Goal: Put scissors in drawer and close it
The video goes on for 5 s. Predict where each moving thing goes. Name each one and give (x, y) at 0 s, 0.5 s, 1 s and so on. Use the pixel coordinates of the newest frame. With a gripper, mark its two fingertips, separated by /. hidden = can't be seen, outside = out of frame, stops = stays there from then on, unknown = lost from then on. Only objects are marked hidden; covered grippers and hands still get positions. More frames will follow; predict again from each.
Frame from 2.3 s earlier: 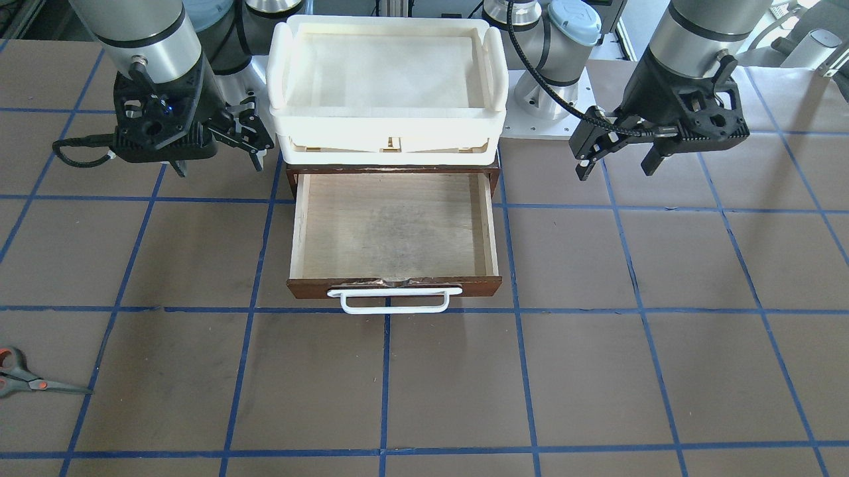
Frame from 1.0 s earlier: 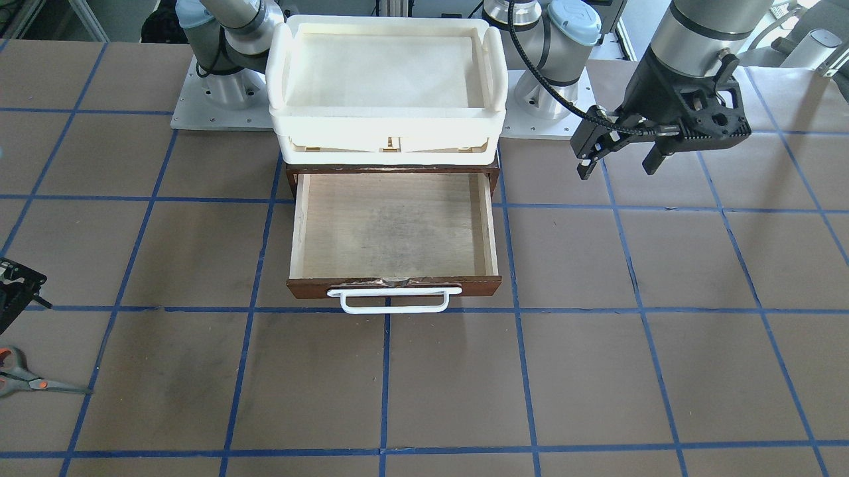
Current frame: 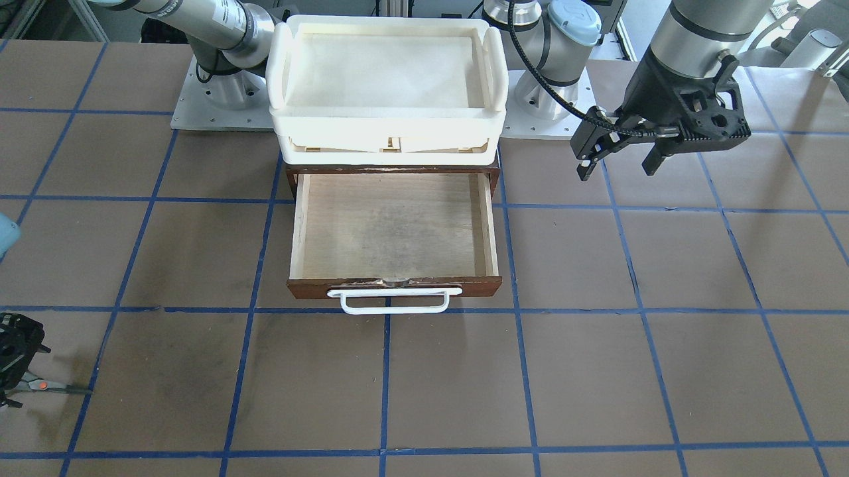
scissors with orange and grey handles: (28, 380) (28, 380) (25, 379) (22, 377) (19, 375) (16, 361) (46, 333) (162, 277) (294, 230) (351, 212) (371, 218)
robot's right gripper: (44, 354)/(16, 404) (46, 354)/(20, 401) (41, 360)/(22, 395) (29, 376)/(26, 380) (24, 375)/(21, 380) (7, 371)/(3, 376) (40, 336)/(36, 341) (172, 281)/(169, 286) (315, 234)/(312, 239) (374, 219)/(372, 223) (399, 230)/(398, 234)

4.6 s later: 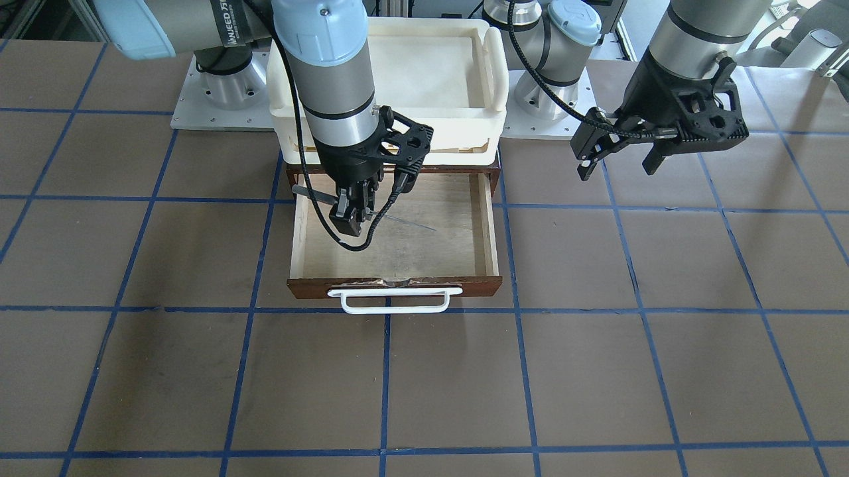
scissors with orange and grey handles: (362, 209) (375, 221) (387, 232) (393, 238) stops
robot's left gripper: (643, 171)/(584, 176) (644, 169)/(584, 175) (642, 170)/(583, 175) (640, 164)/(581, 170) (637, 161)/(578, 166) (638, 158)/(580, 163) (639, 152)/(581, 158) (641, 152)/(583, 158) (643, 154)/(585, 160) (641, 164)/(584, 170) (642, 196)/(580, 200)
robot's right gripper: (382, 222)/(380, 226) (401, 233)/(400, 237) (399, 241)/(399, 245) (397, 247)/(396, 251) (399, 247)/(398, 251) (402, 246)/(401, 251) (403, 247)/(402, 251) (406, 240)/(402, 257) (411, 219)/(401, 262) (399, 197)/(382, 246) (339, 153)/(293, 197)

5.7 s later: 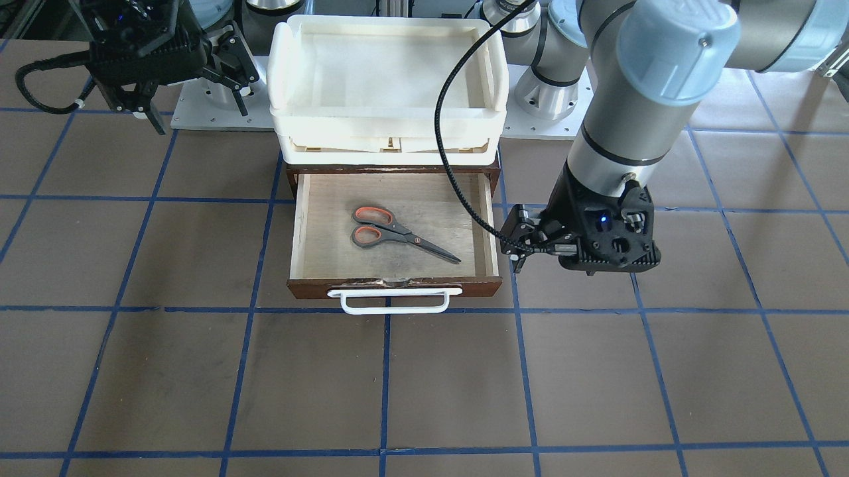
scissors with orange and grey handles: (398, 235) (398, 235) (398, 235) (398, 235) (398, 235) (398, 232) (397, 226) (397, 218) (397, 207) hidden hidden
wooden drawer with white handle: (394, 236) (394, 236) (394, 236) (394, 236) (394, 236) (394, 234) (393, 227) (393, 219) (393, 210) (393, 202) (393, 195)
robot's left gripper: (587, 266)/(521, 264) (530, 317)/(468, 319) (489, 345)/(432, 351) (476, 344)/(423, 351) (471, 327)/(419, 334) (471, 312)/(419, 319) (471, 300)/(419, 307) (472, 288)/(419, 296) (472, 275)/(420, 283) (466, 259)/(415, 266) (465, 245)/(413, 252)
robot's right gripper: (242, 113)/(167, 130) (230, 120)/(152, 134) (233, 129)/(157, 144) (233, 144)/(160, 157) stops

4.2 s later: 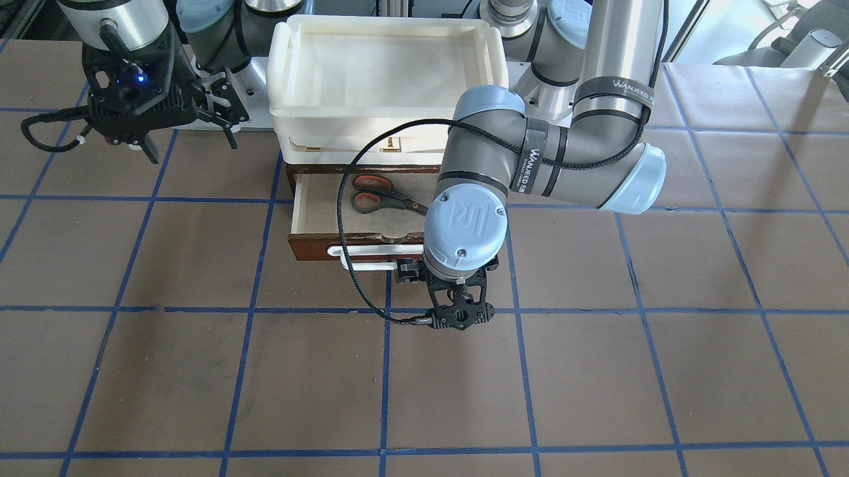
wooden drawer with white handle: (393, 205) (393, 199) (393, 192) (393, 185) (393, 181) (393, 177) stops
robot's left gripper: (470, 268)/(418, 275) (464, 252)/(413, 259) (465, 240)/(413, 247) (464, 232)/(414, 239) (463, 222)/(413, 228) (464, 216)/(414, 223) (461, 211)/(411, 216) (460, 210)/(410, 216) (470, 238)/(417, 244) (547, 285)/(486, 289) (662, 260)/(593, 264)
robot's right gripper: (232, 145)/(161, 158) (233, 145)/(161, 158) (233, 146)/(161, 158) (225, 147)/(152, 157) (219, 140)/(146, 149) (222, 143)/(151, 151) stops

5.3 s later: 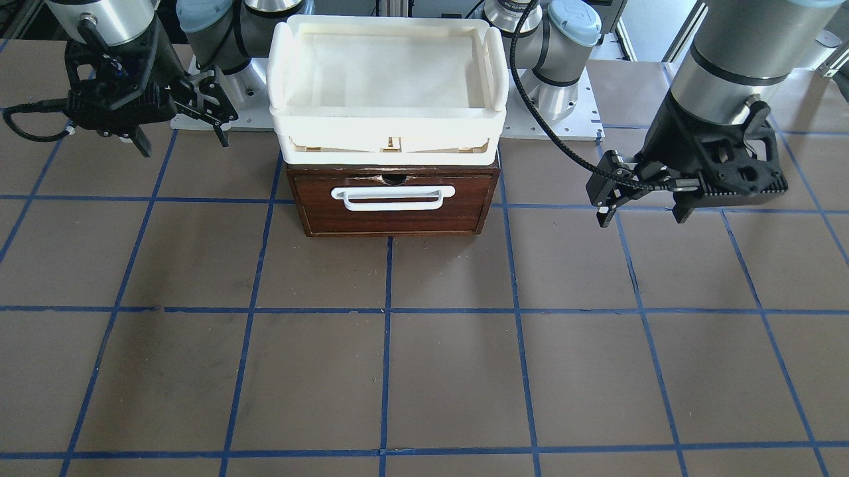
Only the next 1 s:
robot's left gripper: (673, 220)/(603, 225) (663, 194)/(597, 197) (675, 194)/(610, 199)

